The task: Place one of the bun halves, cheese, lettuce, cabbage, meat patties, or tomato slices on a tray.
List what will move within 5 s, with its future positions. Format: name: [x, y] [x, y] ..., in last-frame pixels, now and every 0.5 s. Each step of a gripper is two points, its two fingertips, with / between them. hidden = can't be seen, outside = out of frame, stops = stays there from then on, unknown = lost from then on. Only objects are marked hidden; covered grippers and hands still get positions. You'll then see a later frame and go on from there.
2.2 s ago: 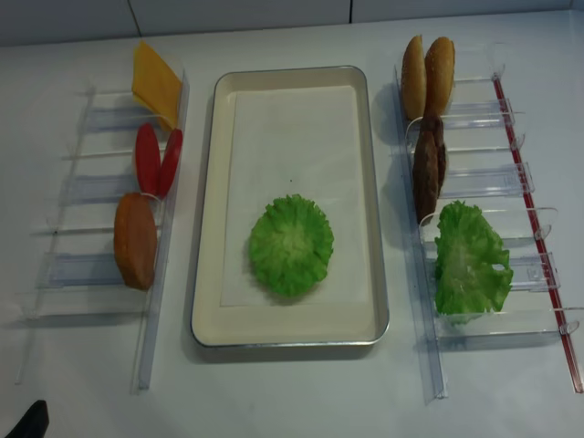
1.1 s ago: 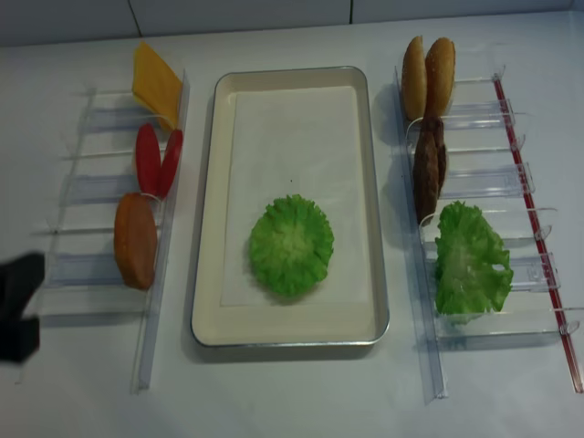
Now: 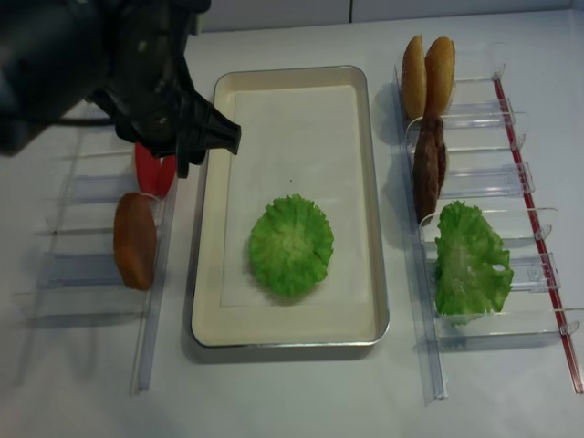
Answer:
red tomato slice: [170, 163] [170, 163] [170, 163] [170, 163] [170, 163] [169, 161] [168, 160] [182, 156] [189, 165] [196, 192] [230, 223]
black robot gripper: [199, 139]/[137, 130] [190, 137]/[154, 132] [187, 144]/[160, 140] [185, 149]/[161, 144] [184, 151]/[163, 147] [179, 149]/[165, 145] [174, 146]/[167, 144] [188, 138]/[182, 136] [195, 145]/[187, 144] [199, 175]/[192, 175] [228, 215]/[221, 215]

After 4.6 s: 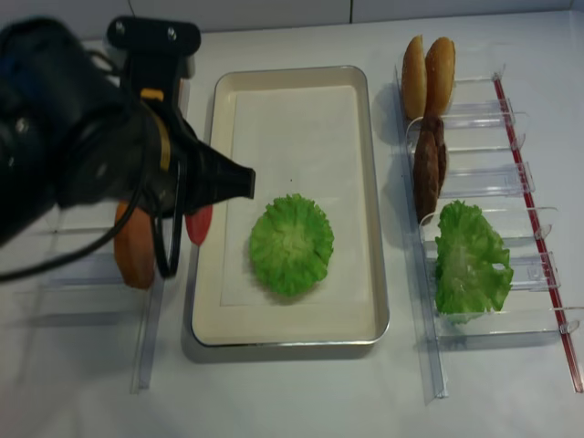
red tomato slice: [200, 202] [241, 231] [265, 219] [278, 208] [286, 235] [285, 232] [284, 229] [288, 229] [288, 232] [285, 235] [283, 236]
black robot gripper: [203, 186]/[195, 186] [238, 226]/[230, 226] [261, 214]/[255, 216] [269, 194]/[264, 199] [277, 218]/[273, 222] [276, 216]/[271, 220] [275, 214]/[270, 218] [279, 214]/[274, 219] [279, 217]/[275, 222] [278, 215]/[270, 223] [280, 209]/[268, 223]

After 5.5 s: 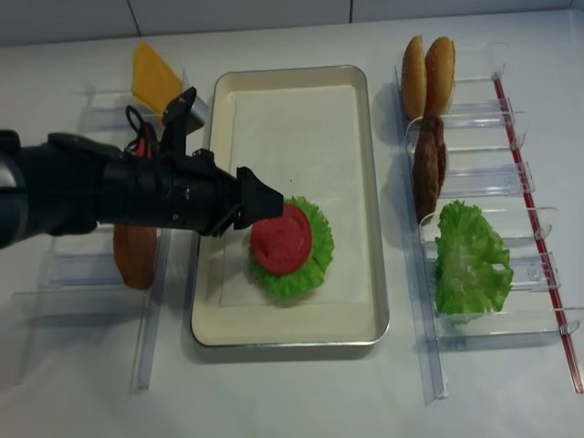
black robot gripper: [283, 203]/[266, 223] [276, 172]/[251, 183] [253, 135]/[225, 146] [206, 168]/[170, 160] [160, 200]/[115, 174] [99, 251]/[45, 207] [70, 355]/[12, 315] [68, 402]/[9, 376] [61, 404]/[6, 378] [53, 404]/[2, 378] [46, 403]/[0, 378]

